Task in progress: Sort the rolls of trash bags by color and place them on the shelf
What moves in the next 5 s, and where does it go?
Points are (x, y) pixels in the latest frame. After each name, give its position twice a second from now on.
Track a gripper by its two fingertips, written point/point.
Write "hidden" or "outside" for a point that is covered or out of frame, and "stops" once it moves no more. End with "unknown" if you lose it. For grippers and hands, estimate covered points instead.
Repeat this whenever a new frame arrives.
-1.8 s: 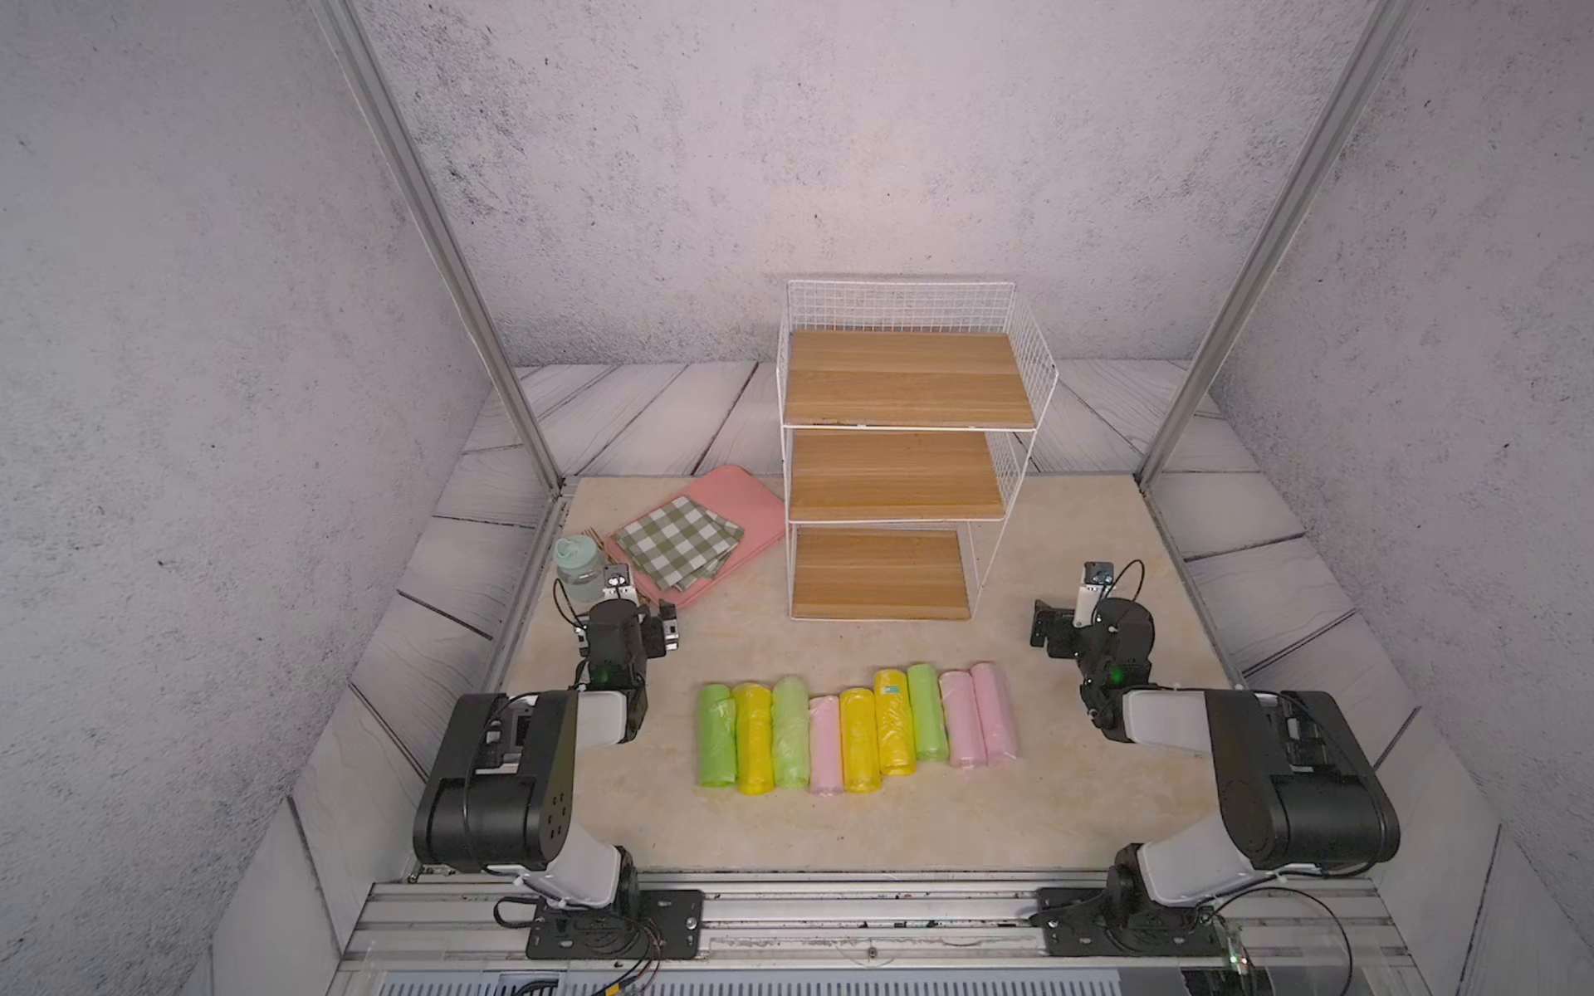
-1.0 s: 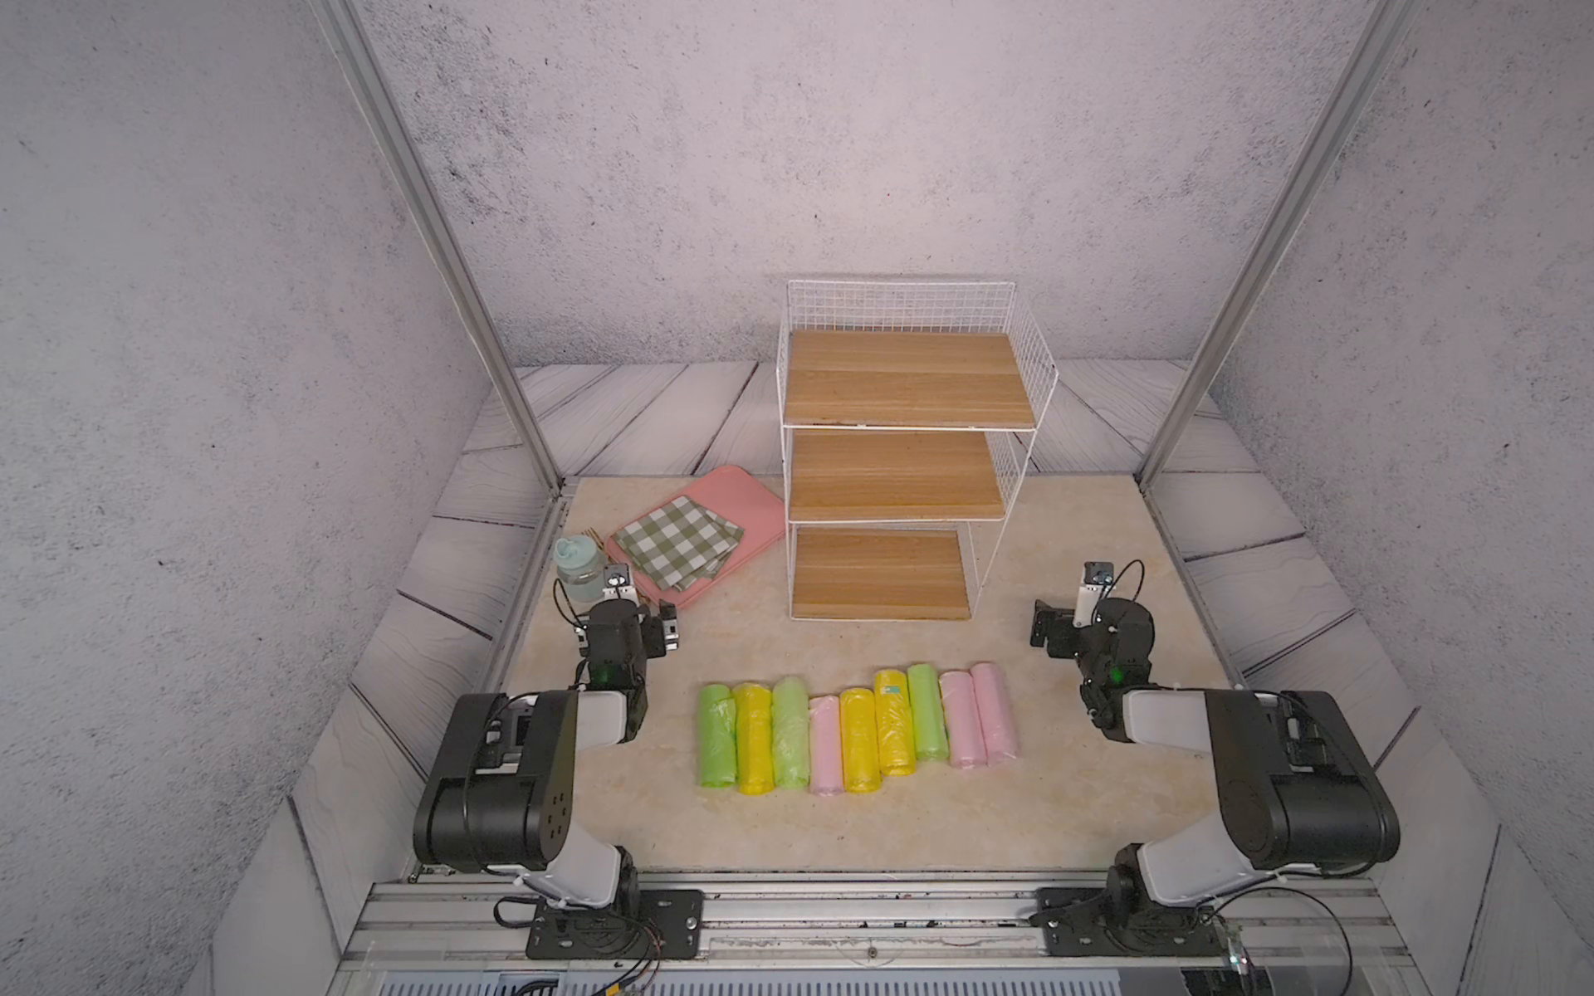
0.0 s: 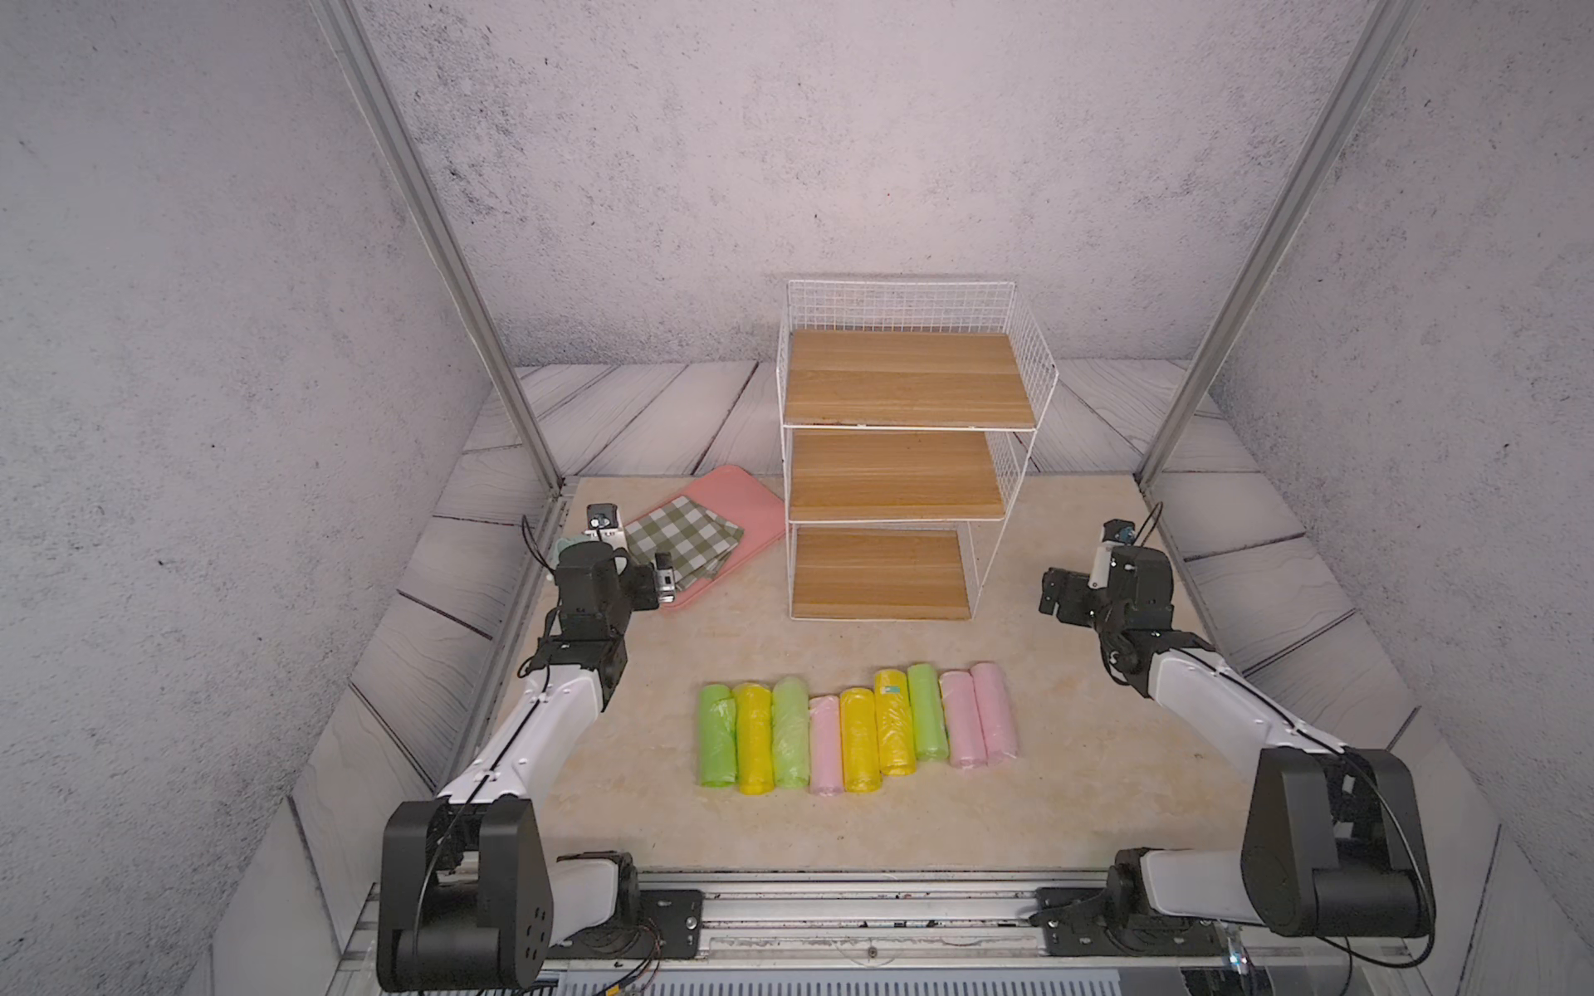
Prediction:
pink trash bag roll: (994, 712) (994, 712) (994, 712) (994, 712) (994, 712) (994, 712) (994, 712) (994, 711) (995, 710) (1003, 705) (1007, 681)
robot's left gripper: (597, 557)/(662, 552) (632, 562)/(697, 566) (675, 587)/(737, 599) (710, 619)/(769, 640) (743, 638)/(800, 666) (760, 649)/(815, 680) (771, 657)/(824, 689) stops
robot's right gripper: (1047, 578)/(1108, 589) (1045, 590)/(1102, 609) (1035, 638)/(1092, 657) (1031, 691)/(1086, 711) (1011, 720)/(1065, 736) (1000, 729)/(1052, 744) (991, 730)/(1040, 744) (986, 735)/(1031, 747) (990, 741)/(1026, 750) (1002, 741)/(1024, 746) (1010, 725)/(1027, 728)

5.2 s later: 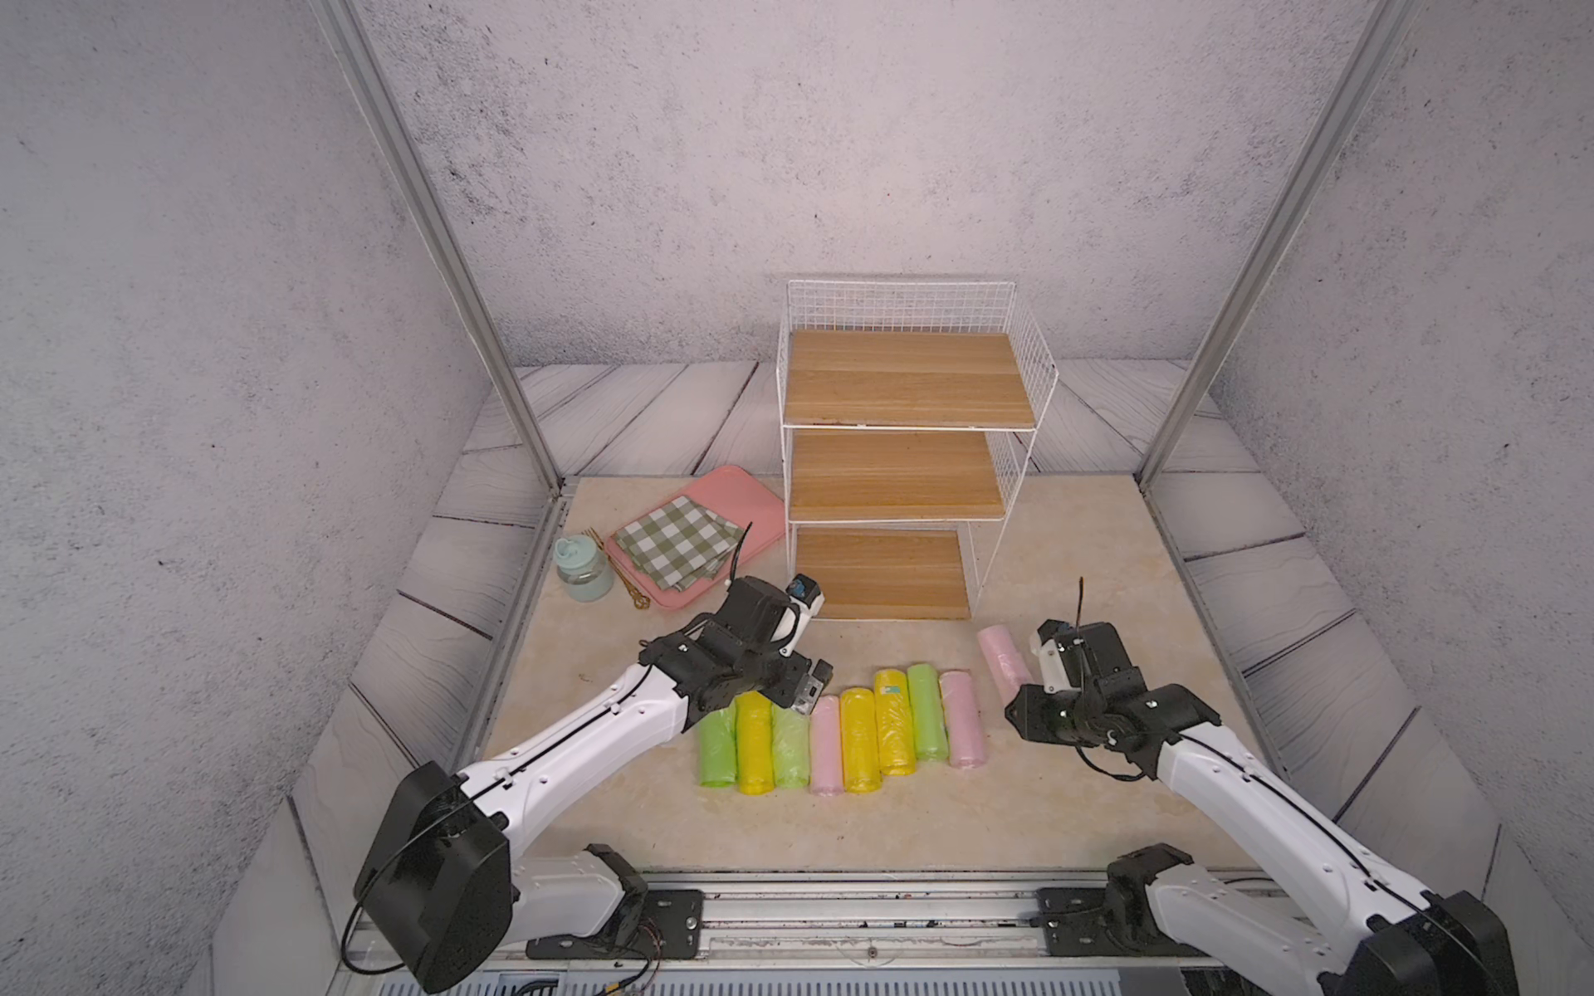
pink trash bag roll: (1009, 670) (981, 632) (941, 615) (895, 589) (865, 567) (846, 563) (829, 567) stops
robot's left gripper: (776, 645)/(830, 679) (767, 625)/(823, 659) (747, 617)/(806, 646) (723, 610)/(785, 632) stops
robot's right gripper: (1008, 714)/(1025, 716) (982, 675)/(996, 676) (937, 654)/(950, 656) (886, 622)/(897, 627) (853, 599)/(862, 606) (832, 591)/(841, 598) (813, 590)/(823, 598) (803, 584)/(821, 600) (804, 589)/(828, 607) (813, 599)/(846, 617) (819, 611)/(857, 623)

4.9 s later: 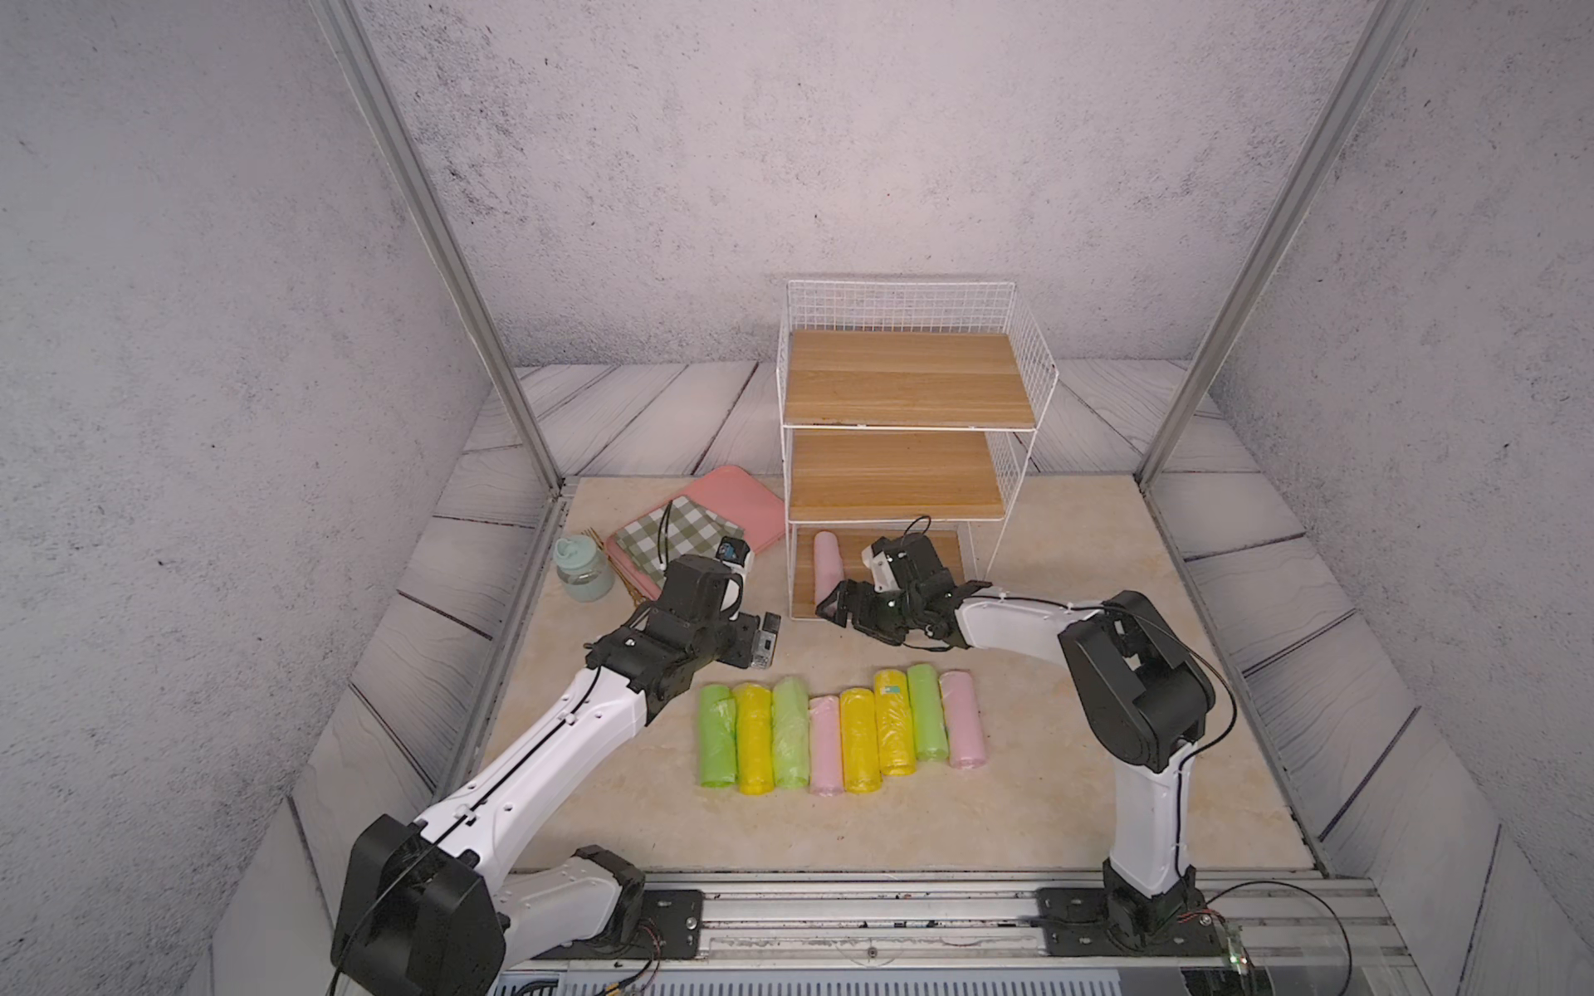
pink trash bag roll: (961, 717) (961, 717) (961, 717) (961, 717) (961, 717) (961, 717) (961, 717) (961, 717) (961, 717) (975, 711) (977, 688)
robot's left gripper: (715, 608)/(776, 626) (723, 603)/(783, 626) (745, 609)/(800, 641) (776, 623)/(824, 666) (799, 647)/(838, 700) (814, 660)/(850, 717) (819, 666)/(853, 723) (817, 664)/(851, 721) (819, 663)/(854, 720) (816, 657)/(852, 713) (812, 643)/(852, 698)
robot's right gripper: (817, 610)/(853, 624) (837, 622)/(884, 626) (895, 653)/(949, 651) (952, 694)/(1009, 692) (970, 740)/(1024, 744) (965, 743)/(1014, 748) (956, 742)/(1001, 749) (957, 748)/(992, 753) (960, 749)/(988, 753) (973, 746)/(996, 749) (979, 731)/(1000, 733)

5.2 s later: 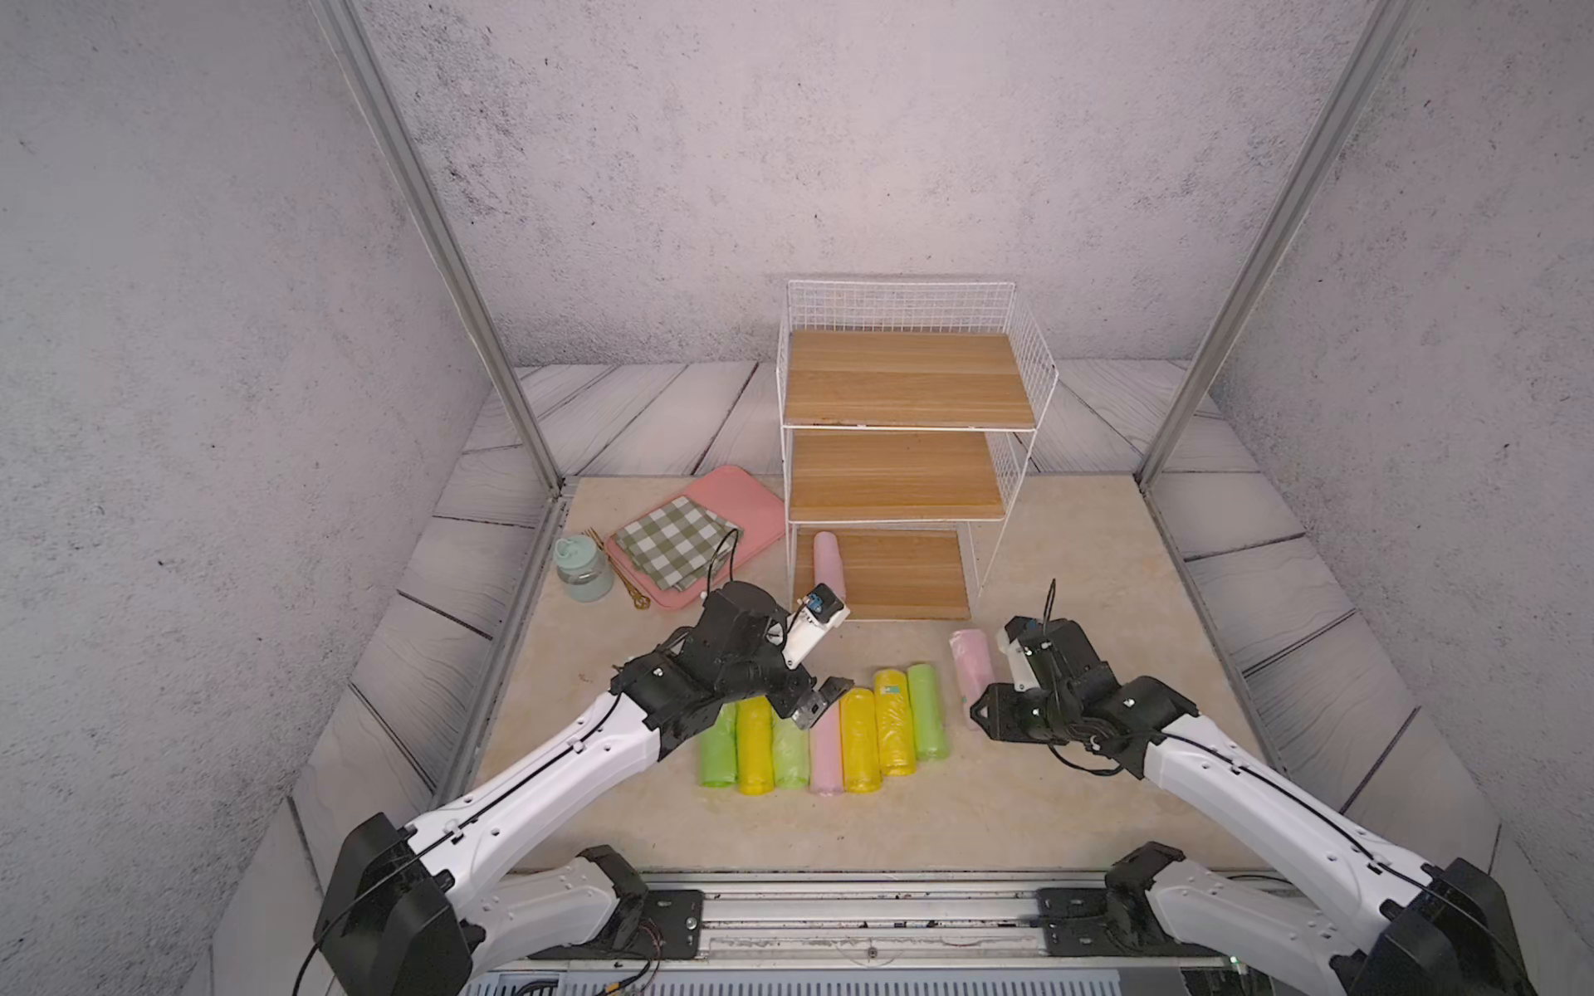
pink trash bag roll: (976, 677) (930, 622) (894, 593) (873, 572) (863, 558) (863, 551) (871, 569) stops
robot's left gripper: (809, 631)/(851, 686) (792, 615)/(839, 664) (770, 596)/(823, 636) (758, 592)/(813, 625) stops
robot's right gripper: (974, 712)/(995, 714) (930, 656)/(949, 656) (893, 628)/(911, 631) (868, 597)/(884, 602) (857, 586)/(873, 592) (856, 568)/(871, 574) (864, 598)/(878, 605) (859, 579)/(872, 587) (857, 578)/(870, 586) (853, 580)/(875, 594) (846, 577)/(878, 596)

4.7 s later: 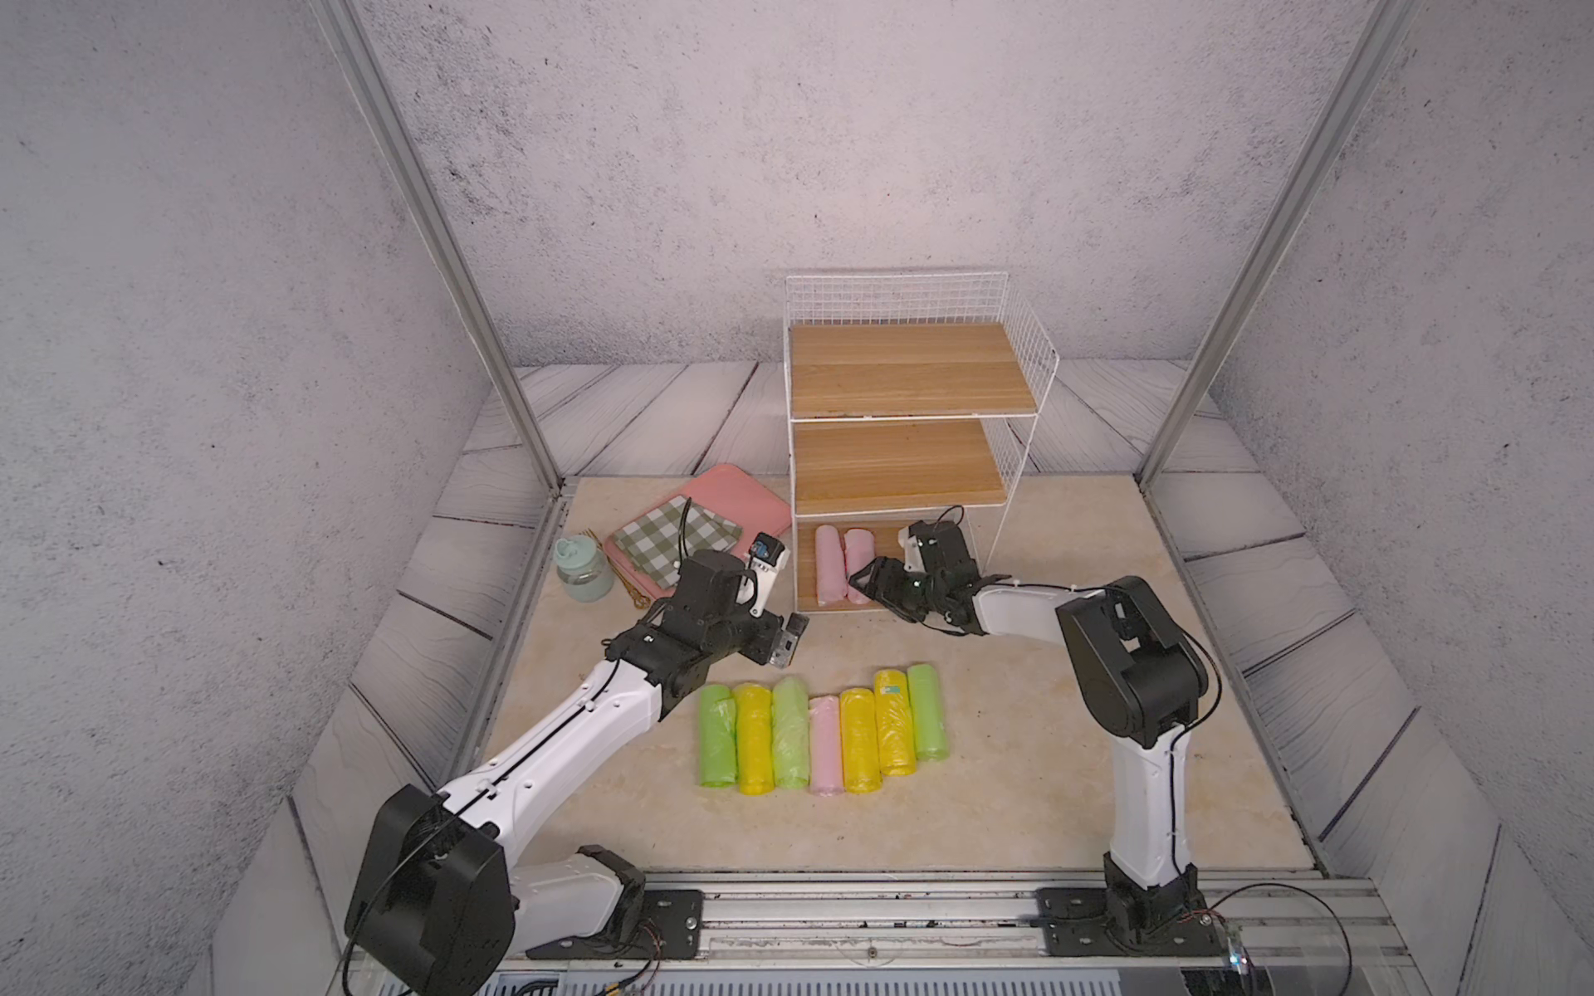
robot's left gripper: (750, 593)/(805, 622) (744, 596)/(801, 626) (734, 606)/(793, 635) (731, 631)/(790, 658) (744, 659)/(804, 682) (762, 687)/(821, 701) (791, 705)/(838, 714) (799, 717)/(841, 726) stops
robot's right gripper: (850, 580)/(876, 596) (847, 578)/(880, 598) (857, 588)/(893, 605) (851, 633)/(886, 643) (872, 684)/(914, 688) (913, 714)/(967, 706) (941, 741)/(997, 734) (946, 754)/(1003, 749) stops

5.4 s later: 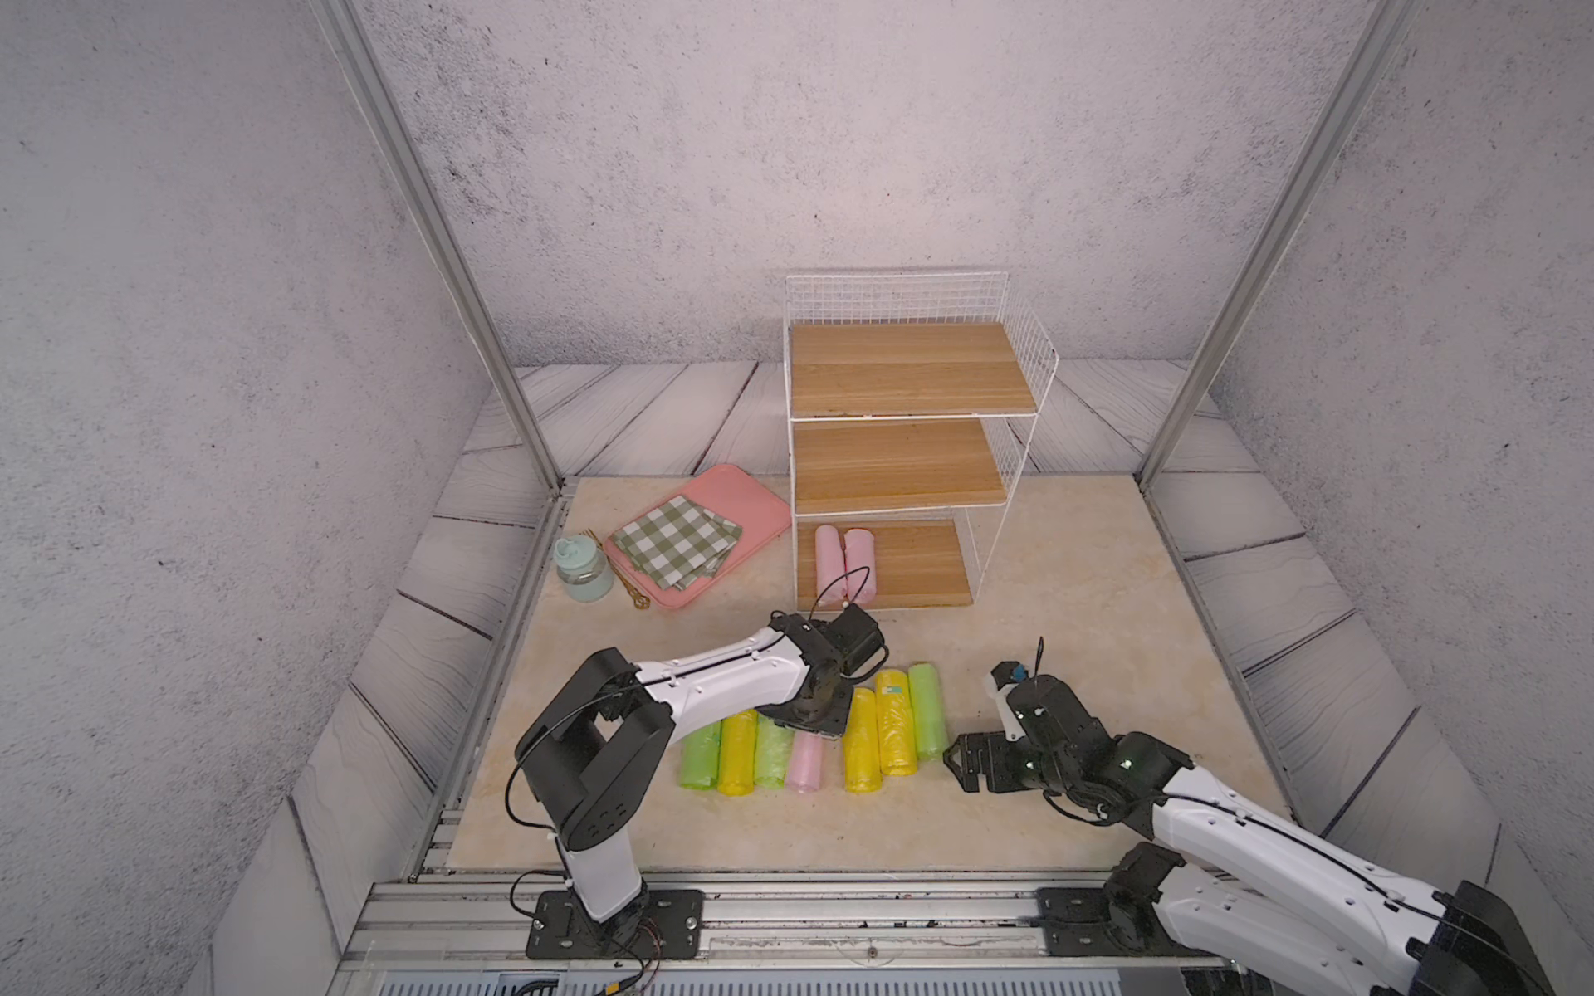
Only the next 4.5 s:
pink trash bag roll: (809, 742) (811, 709) (828, 676) (844, 654) (832, 663) (811, 686) (816, 702) stops
light green trash bag roll: (775, 730) (785, 701) (804, 664) (818, 638) (806, 648) (785, 673) (786, 688) stops
robot's left gripper: (800, 719)/(826, 726) (802, 684)/(827, 690) (822, 657)/(845, 663) (835, 626)/(858, 632) (828, 633)/(851, 638) (792, 681)/(814, 687) (806, 689)/(828, 694) (802, 671)/(846, 682) (794, 689)/(838, 699) (799, 710)/(835, 718)
robot's right gripper: (948, 756)/(1005, 752) (944, 743)/(1001, 739) (937, 727)/(992, 721) (912, 719)/(956, 705) (895, 712)/(932, 697) (898, 719)/(937, 705) (905, 720)/(945, 708) stops

